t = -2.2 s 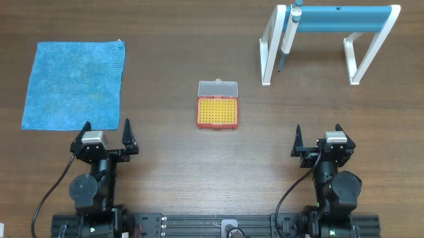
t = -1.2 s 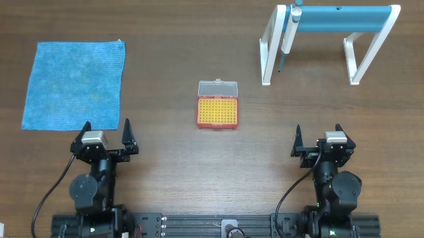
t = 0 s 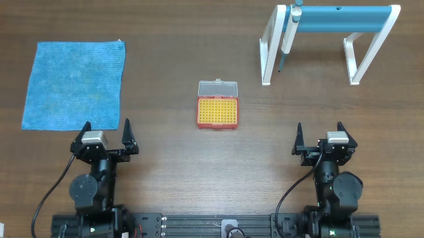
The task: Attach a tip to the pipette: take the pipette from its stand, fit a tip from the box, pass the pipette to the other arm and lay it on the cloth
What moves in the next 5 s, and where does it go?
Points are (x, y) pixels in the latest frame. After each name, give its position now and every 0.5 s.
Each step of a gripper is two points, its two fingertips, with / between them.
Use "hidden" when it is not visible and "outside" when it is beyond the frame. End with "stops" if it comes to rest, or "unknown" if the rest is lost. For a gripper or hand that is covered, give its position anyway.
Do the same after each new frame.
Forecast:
white and blue pipette: (290, 32) (290, 32) (290, 32) (290, 32) (290, 32) (291, 32) (293, 32) (295, 32) (299, 31) (302, 31) (290, 42)
robot's right gripper: (301, 124)/(337, 123) (297, 101)/(333, 98) (281, 57)/(314, 51) (283, 47)/(310, 45) (282, 40)/(309, 39) (283, 37)/(309, 36) (284, 35)/(307, 34) (288, 35)/(302, 35) (292, 35)/(299, 35) (294, 35)/(299, 35) (299, 30)/(304, 30)

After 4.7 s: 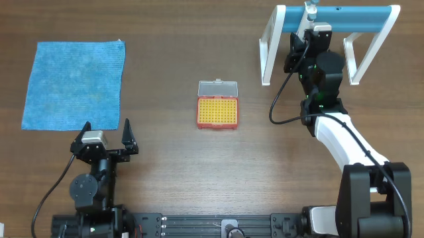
white and blue pipette: (303, 30) (281, 50) (258, 68) (234, 80) (216, 88) (218, 85) (217, 85) stops
robot's right gripper: (295, 33)/(300, 33) (292, 29)/(297, 27) (234, 78)/(238, 74) (207, 91)/(210, 87) (207, 93)/(210, 89) (210, 88)/(213, 84) (210, 88)/(212, 85) stops

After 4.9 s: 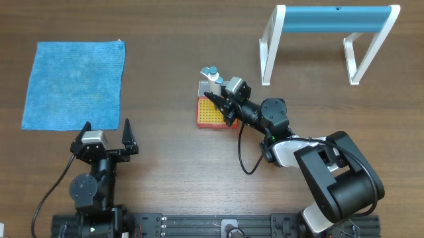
white and blue pipette: (215, 87) (215, 87) (214, 80) (212, 74) (214, 65) (220, 62) (224, 66) (223, 69) (219, 73) (216, 77) (212, 81)
yellow pipette tip: (216, 110) (216, 110) (215, 108) (214, 105) (215, 102) (218, 104) (221, 111) (219, 112) (215, 119) (211, 126) (207, 134)
robot's left gripper: (90, 119)/(126, 117) (90, 119)/(126, 117) (90, 119)/(126, 117) (90, 119)/(126, 117) (90, 119)/(126, 117) (90, 119)/(126, 117) (89, 115)/(125, 114) (67, 106)/(97, 103) (116, 15)/(139, 34) (180, 53)/(180, 80) (205, 64)/(201, 91)
robot's right gripper: (208, 90)/(211, 87) (208, 90)/(211, 87) (209, 91)/(211, 87) (206, 83)/(208, 79) (204, 70)/(207, 66) (214, 65)/(217, 61) (212, 79)/(214, 75) (211, 78)/(213, 73) (210, 80)/(212, 75) (209, 82)/(211, 77) (200, 95)/(200, 91)

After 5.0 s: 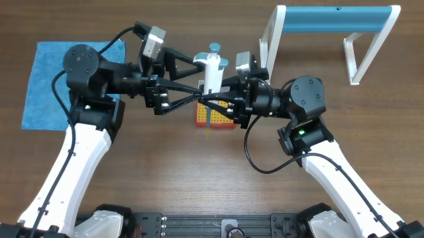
white and blue pipette: (212, 81) (208, 85) (204, 89) (203, 89) (192, 84) (172, 99) (139, 98) (97, 87) (93, 81) (89, 75) (89, 69)
yellow pipette tip: (207, 134) (205, 138) (202, 143) (202, 143) (193, 141) (178, 157) (140, 160) (96, 149) (92, 139) (89, 129) (88, 120)
robot's left gripper: (205, 64)/(201, 91) (211, 63)/(206, 94) (215, 73)/(214, 82) (215, 72)/(214, 78) (203, 65)/(203, 70) (178, 74)/(181, 74) (140, 72)/(145, 72) (99, 64)/(105, 63) (88, 63)/(94, 62) (78, 48)/(84, 48) (88, 49)/(93, 49)
robot's right gripper: (200, 95)/(200, 91) (194, 102)/(194, 98) (191, 105)/(191, 100) (189, 117)/(192, 89) (218, 94)/(224, 69) (250, 74)/(268, 62) (307, 68)/(349, 61) (335, 133)/(384, 135) (345, 159)/(390, 170) (336, 126)/(377, 135) (313, 114)/(349, 118)

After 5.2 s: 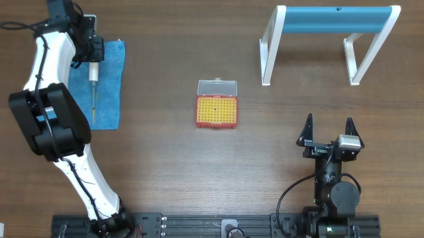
white and blue pipette: (94, 67) (99, 77) stops
yellow pipette tip: (93, 116) (99, 123) stops
robot's left gripper: (94, 47)/(99, 47) (99, 57)/(104, 57) (99, 59)/(104, 59) (96, 60)/(109, 59) (93, 63)/(113, 62) (53, 35)/(82, 34) outside/(38, 18) outside/(26, 55) outside/(49, 100) (44, 103)/(96, 105) (74, 104)/(118, 107)
robot's right gripper: (312, 114)/(347, 118) (308, 117)/(343, 120) (308, 117)/(343, 120) (308, 117)/(343, 120) (308, 117)/(342, 121) (306, 120)/(340, 123) stops

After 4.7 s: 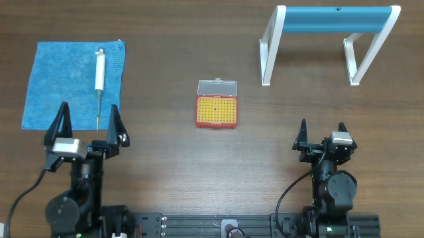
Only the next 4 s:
robot's left gripper: (64, 101)/(111, 104) (79, 108)/(121, 111) (96, 113)/(133, 114) (101, 118)/(136, 118) stops

